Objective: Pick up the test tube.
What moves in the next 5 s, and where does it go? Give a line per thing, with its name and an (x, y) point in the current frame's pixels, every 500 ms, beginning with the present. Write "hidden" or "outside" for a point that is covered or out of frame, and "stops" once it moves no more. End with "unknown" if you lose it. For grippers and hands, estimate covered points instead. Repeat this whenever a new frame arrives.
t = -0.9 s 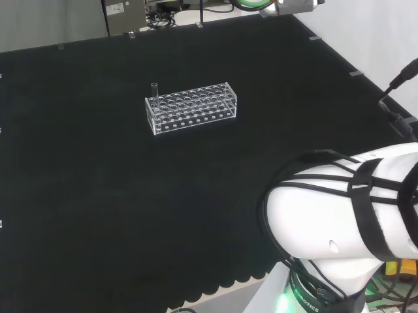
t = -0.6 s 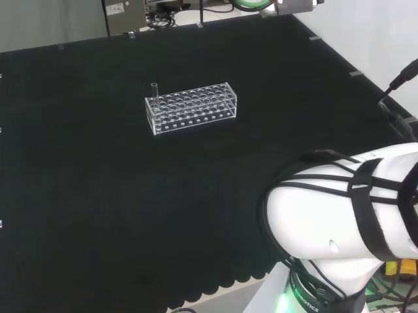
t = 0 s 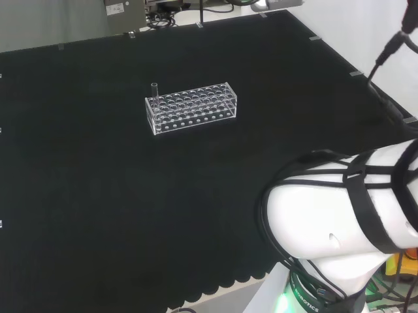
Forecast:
robot's hand: outside outside outside outside (151, 15) (147, 39) (145, 57) (151, 69) (153, 84) (157, 90) (161, 91)

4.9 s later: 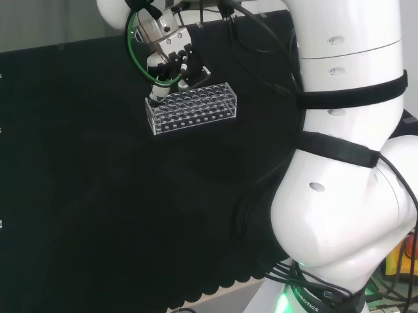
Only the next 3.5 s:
clear glass test tube: (156, 106) (156, 106) (156, 106) (155, 105) (155, 105) (154, 103) (154, 98) (155, 91)
robot's hand: (160, 91) (161, 89) (161, 89) (152, 89) (151, 89) (150, 87) (151, 83) (152, 71)

